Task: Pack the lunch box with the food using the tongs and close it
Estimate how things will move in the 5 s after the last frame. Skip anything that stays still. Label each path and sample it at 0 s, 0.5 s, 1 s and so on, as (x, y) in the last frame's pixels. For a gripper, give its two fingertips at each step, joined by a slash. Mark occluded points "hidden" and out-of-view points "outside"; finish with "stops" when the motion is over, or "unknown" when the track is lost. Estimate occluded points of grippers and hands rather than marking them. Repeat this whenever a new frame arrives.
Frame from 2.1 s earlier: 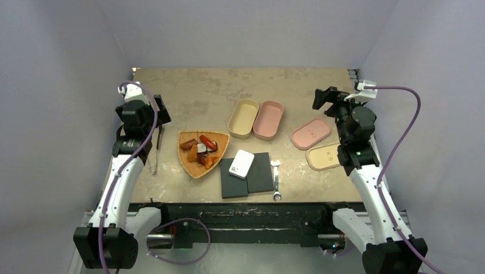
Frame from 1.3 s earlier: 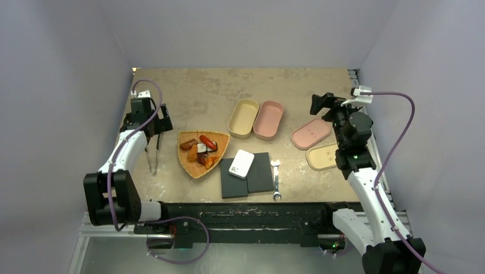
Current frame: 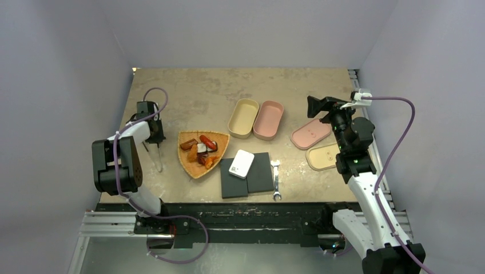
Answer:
black-tipped metal tongs: (155, 147) (161, 133) (161, 132) (162, 131) (161, 130) (159, 129) (157, 127) (162, 123) (173, 120) (181, 140) (182, 154)
robot's left gripper: (159, 141)/(160, 141) (169, 128)/(170, 128) (157, 126)/(172, 124) (152, 140)/(170, 135) (158, 144)/(170, 141) (160, 144)/(167, 142) (153, 135)/(160, 133) (153, 133)/(160, 131) (174, 131)/(181, 131) (176, 153)/(182, 152) (177, 166)/(184, 165)

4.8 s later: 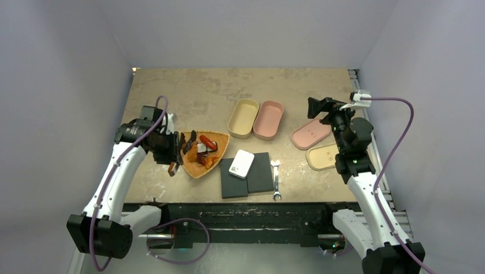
black-tipped metal tongs: (182, 152) (183, 157) (184, 160) (184, 161) (185, 162) (186, 160) (188, 156) (188, 155) (188, 158) (187, 160) (189, 163)
robot's left gripper: (176, 163)/(183, 162) (176, 167)/(183, 167) (178, 168)/(184, 169) (177, 171)/(184, 171) (176, 170)/(183, 171) (179, 171)/(185, 172) (181, 163)/(188, 163) (181, 162)/(188, 163) (178, 166)/(187, 167) (175, 167)/(183, 168) (180, 171)/(188, 172)

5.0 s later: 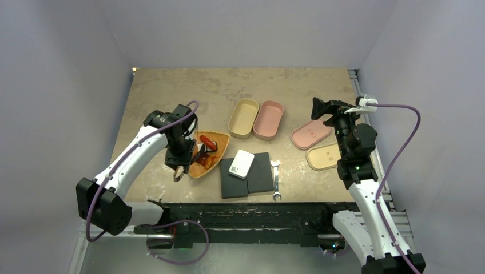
black-tipped metal tongs: (189, 163) (183, 159) (179, 154) (176, 155) (174, 156) (187, 158) (200, 161) (203, 165) stops
robot's left gripper: (180, 171)/(188, 172) (175, 168)/(183, 169) (173, 163)/(180, 164) (170, 165)/(177, 166) (168, 166)/(175, 166) (182, 159)/(189, 159) (192, 170)/(198, 172) (192, 173)/(198, 175) stops

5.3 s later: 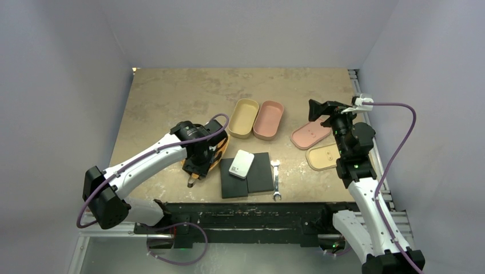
black-tipped metal tongs: (202, 167) (202, 167) (202, 167) (202, 167) (202, 167) (205, 158) (216, 145) (228, 130) (230, 132) (230, 134) (231, 137)
orange fried chicken wing: (211, 160) (211, 160) (212, 159) (212, 158) hidden (216, 142) (226, 132) (239, 122) (240, 124) (240, 126) (241, 128)
robot's left gripper: (194, 175)/(202, 178) (194, 176)/(201, 179) (194, 176)/(201, 178) (195, 176)/(200, 178) (196, 176)/(198, 177) (198, 168)/(201, 169) (207, 149)/(210, 150) (223, 139)/(226, 140) (229, 135)/(231, 136) (227, 143)/(230, 144) (224, 143)/(230, 145)

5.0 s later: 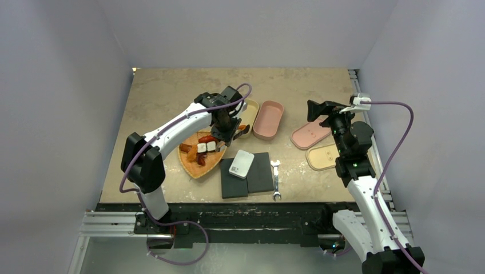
black-tipped metal tongs: (231, 137) (222, 132) (214, 128) (206, 136) (199, 145) (194, 151) stops
robot's left gripper: (224, 143)/(230, 145) (221, 134)/(227, 137) (211, 130)/(217, 132) (196, 139)/(202, 141) (192, 151)/(199, 152) (189, 158)/(195, 159) stops

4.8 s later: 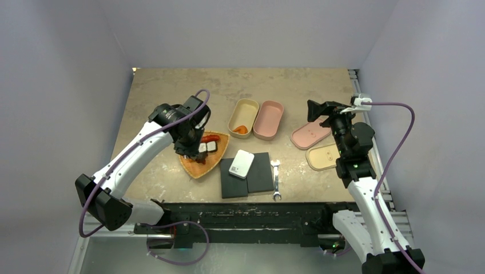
black-tipped metal tongs: (193, 151) (193, 150) (193, 149) (193, 150) (193, 149) (197, 148) (201, 148) (204, 148) (207, 148) (211, 147) (213, 147)
robot's left gripper: (190, 157)/(195, 158) (191, 152)/(196, 153) (190, 154)/(196, 155) (191, 157)/(195, 159) (191, 154)/(195, 155) (192, 153)/(196, 154) (198, 152)/(203, 153) (203, 152)/(207, 153) (205, 153)/(209, 154) (204, 147)/(213, 149) (194, 123)/(215, 129)
robot's right gripper: (310, 100)/(332, 101) (310, 100)/(332, 101) (310, 100)/(332, 101) (310, 100)/(332, 101) (310, 100)/(332, 101) (296, 105)/(316, 99) (238, 147)/(247, 124) (211, 161)/(218, 136) (203, 155)/(207, 140) (207, 150)/(209, 144) (208, 146)/(211, 141)

